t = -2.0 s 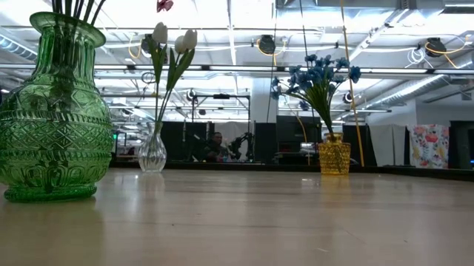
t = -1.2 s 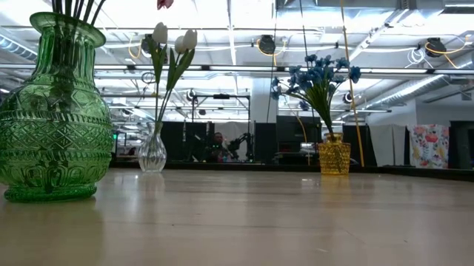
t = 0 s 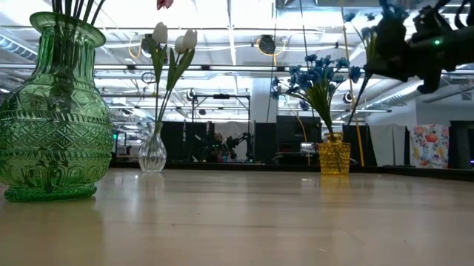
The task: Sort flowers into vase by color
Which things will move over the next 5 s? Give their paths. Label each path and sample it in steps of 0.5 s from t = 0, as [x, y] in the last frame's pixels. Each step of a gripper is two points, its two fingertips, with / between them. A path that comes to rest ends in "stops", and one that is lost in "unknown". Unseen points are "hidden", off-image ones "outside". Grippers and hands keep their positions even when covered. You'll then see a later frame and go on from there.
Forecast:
blue flower bunch: [371, 55] [376, 44] [366, 60] [360, 70] [356, 78] [356, 86] [354, 97] [354, 101] stops
robot's right gripper: [364, 68]/[365, 68] [367, 56]/[367, 56] [357, 73]/[357, 73] [352, 80]/[352, 80] [347, 88]/[347, 88] [344, 92]/[348, 94] [343, 87]/[351, 91] [340, 92]/[351, 100] [343, 94]/[355, 103] [349, 107]/[361, 114] [352, 89]/[355, 101]

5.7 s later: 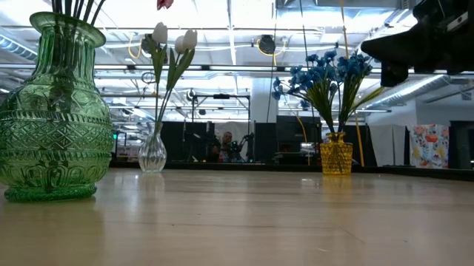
robot's left gripper: outside outside [127, 32]/[127, 32] [120, 41]/[120, 41] [117, 46]/[117, 46] [111, 52]/[111, 52] [108, 51]/[108, 51] [109, 52]/[109, 52] [110, 53]/[110, 53] [117, 59]/[117, 59] [123, 68]/[123, 68]
robot's right gripper: [362, 45]/[362, 45] [359, 52]/[359, 52] [354, 55]/[354, 55] [346, 68]/[346, 68] [351, 77]/[351, 77] [363, 71]/[363, 71] [376, 65]/[376, 65] [386, 57]/[386, 57] [380, 62]/[380, 62] stops

